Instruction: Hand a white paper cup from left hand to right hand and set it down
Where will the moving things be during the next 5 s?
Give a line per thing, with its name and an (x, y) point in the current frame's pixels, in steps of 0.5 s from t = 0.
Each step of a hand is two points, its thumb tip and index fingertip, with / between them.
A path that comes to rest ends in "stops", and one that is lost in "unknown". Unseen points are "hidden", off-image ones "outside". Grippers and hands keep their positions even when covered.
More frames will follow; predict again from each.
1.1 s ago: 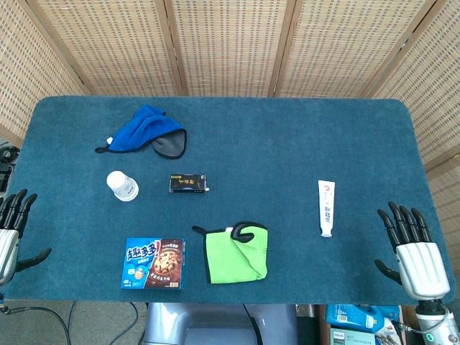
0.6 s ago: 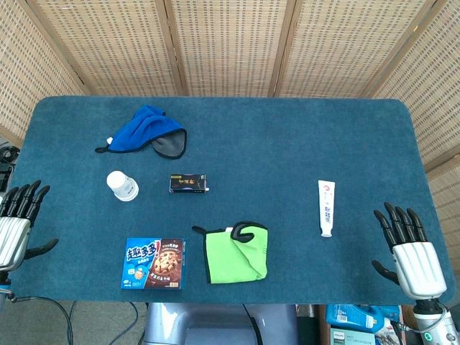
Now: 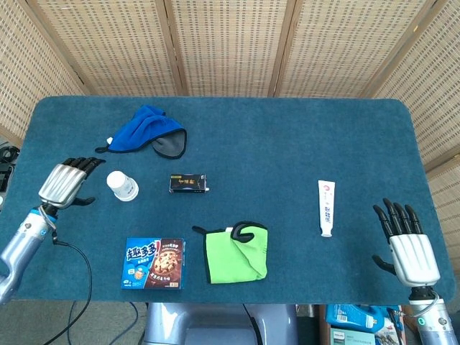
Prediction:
white paper cup: (122, 185) (123, 185) (124, 183) (138, 174) (182, 178) (228, 183) (246, 186) stops
white paper cup: (124, 187) (124, 186) (126, 184) (142, 176) (187, 180) (233, 185) (250, 188) stops
left robot hand: (94, 199)/(105, 161) (115, 193)/(127, 160) (119, 192)/(125, 167) (135, 185)/(133, 159) (177, 189)/(173, 161) (223, 192)/(222, 165) (240, 195)/(239, 168) (244, 197)/(242, 170) stops
right robot hand: (373, 257)/(374, 206) (377, 254)/(381, 203) (377, 253)/(380, 202) (371, 249)/(370, 199) (350, 231)/(338, 187) (320, 213)/(302, 182) (285, 210)/(269, 189) (267, 208)/(252, 194) (264, 204)/(252, 191) stops

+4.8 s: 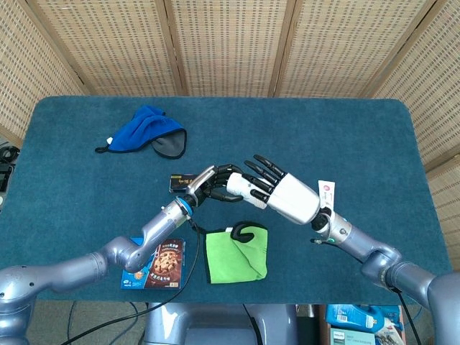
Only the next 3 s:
white paper cup: (246, 188) (245, 188) (234, 180) (179, 159) (130, 162) (114, 179) (124, 187)
white paper cup: (250, 190) (250, 190) (263, 195) (294, 201) (306, 213) hidden (300, 211)
left robot hand: (243, 198)/(241, 171) (242, 198)/(240, 172) (231, 190)/(229, 165) (177, 169)/(173, 144) (127, 172)/(124, 145) (110, 188)/(111, 162) (114, 197)/(117, 152)
right robot hand: (262, 203)/(251, 192) (262, 203)/(250, 193) (274, 206)/(262, 192) (300, 210)/(288, 195) (303, 218)/(292, 209) (293, 223)/(281, 218) (286, 220)/(269, 216)

